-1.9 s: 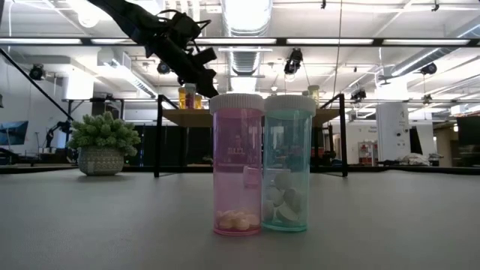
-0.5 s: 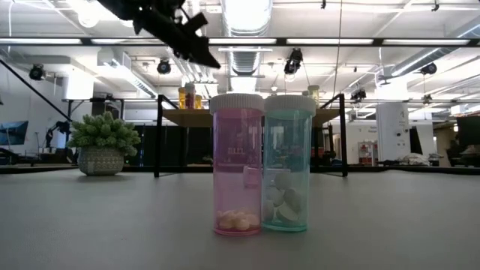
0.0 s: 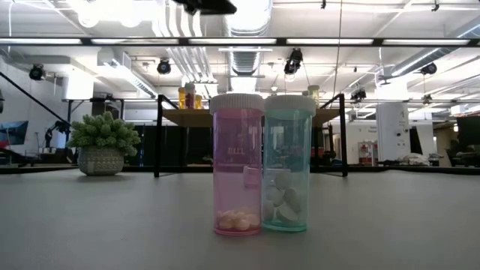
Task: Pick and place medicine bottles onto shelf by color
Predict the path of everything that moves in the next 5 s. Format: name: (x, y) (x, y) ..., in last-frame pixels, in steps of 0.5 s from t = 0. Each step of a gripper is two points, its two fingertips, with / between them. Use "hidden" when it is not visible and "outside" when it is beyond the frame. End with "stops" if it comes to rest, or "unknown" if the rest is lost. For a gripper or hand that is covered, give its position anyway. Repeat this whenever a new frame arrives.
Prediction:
robot's left gripper: (232, 15)/(234, 12) (261, 5)/outside (220, 80)/(220, 68) (186, 72)/(158, 34) (164, 116)/(132, 93) (194, 70)/(174, 21) (239, 70)/(240, 10) (234, 98)/(235, 50) (241, 128)/(246, 92) (242, 125)/(246, 99) (242, 123)/(244, 110)

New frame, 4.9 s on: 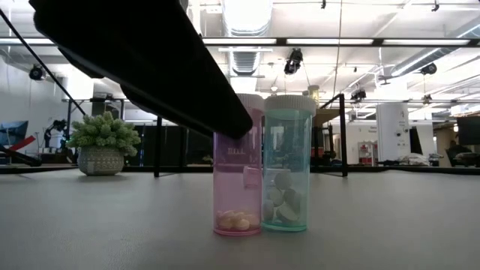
pink pill bottle with orange pills: (237, 164) (225, 142) (237, 40) (245, 29) (235, 77) (230, 93) (225, 100) stops
robot's left gripper: (242, 123)/(244, 108) (233, 107)/(234, 95) (238, 30)/(239, 17) (243, 20)/(247, 15) (232, 69)/(237, 67) (226, 92)/(231, 91) (219, 95)/(224, 95) (219, 96)/(223, 96) (219, 96)/(223, 96) (219, 96)/(224, 96) (217, 91)/(226, 90)

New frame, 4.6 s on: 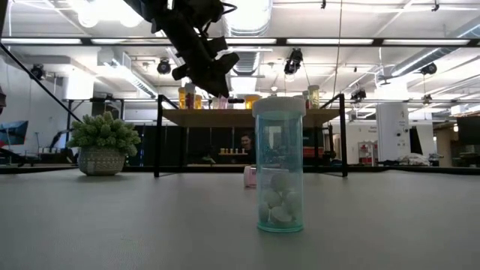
robot's left gripper: (218, 96)/(224, 96) (219, 88)/(228, 87) (232, 61)/(241, 57) (241, 25)/(246, 14) (207, 27)/(212, 12) outside outside outside outside stops
robot's right gripper: outside outside outside outside outside (296, 29)/(293, 33) (258, 63)/(263, 72) (253, 144)/(255, 144) (247, 150)/(250, 150) (252, 186)/(254, 183) (253, 182)/(254, 181)

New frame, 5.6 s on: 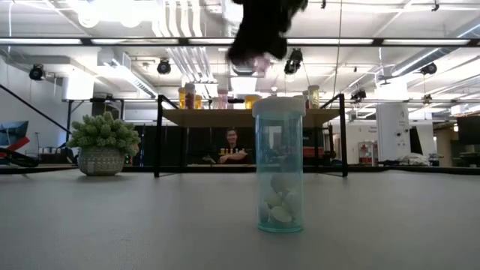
pink pill bottle: (259, 63) (268, 17) (275, 44) (254, 72) (242, 83) (256, 91) (256, 97) (257, 99) stops
robot's left gripper: outside outside outside (129, 0)/outside stops
robot's right gripper: (233, 58)/(235, 63) outside/(259, 3) (273, 37)/(277, 39) (247, 65)/(253, 67) (241, 65)/(247, 67) (250, 81)/(256, 83) (251, 88)/(258, 90) (252, 95)/(258, 97) (252, 94)/(259, 96) (252, 94)/(259, 96) (252, 100)/(259, 102)

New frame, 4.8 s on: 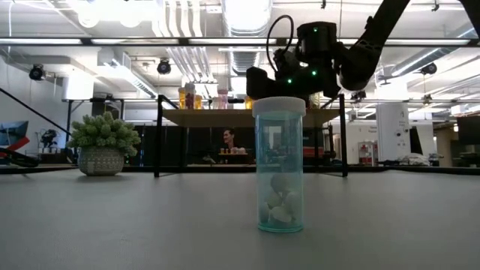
robot's left gripper: outside outside outside (130, 0)/outside (130, 1)/outside (130, 6)/outside (130, 10)/(134, 0) (137, 4)/outside outside outside outside
robot's right gripper: (252, 97)/(259, 98) (252, 101)/(259, 103) (252, 98)/(259, 99) (252, 104)/(261, 106) (252, 84)/(264, 89) (265, 15)/(273, 29) outside outside outside outside outside

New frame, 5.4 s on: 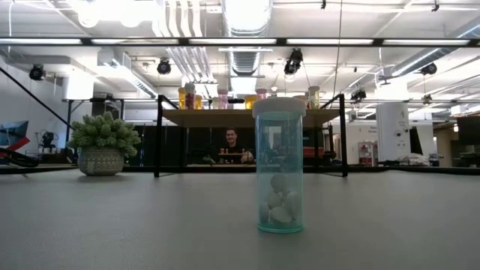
orange pill bottle: hidden hidden hidden hidden (383, 27) (296, 64) (291, 85) (280, 97) (278, 92) (281, 97) (284, 99)
robot's right gripper: outside outside outside outside (335, 15)/(332, 23) (290, 55)/(295, 58) (290, 81)/(294, 82) (275, 93)/(279, 94) (273, 88)/(278, 89) (275, 94)/(280, 94) (280, 94)/(286, 95)

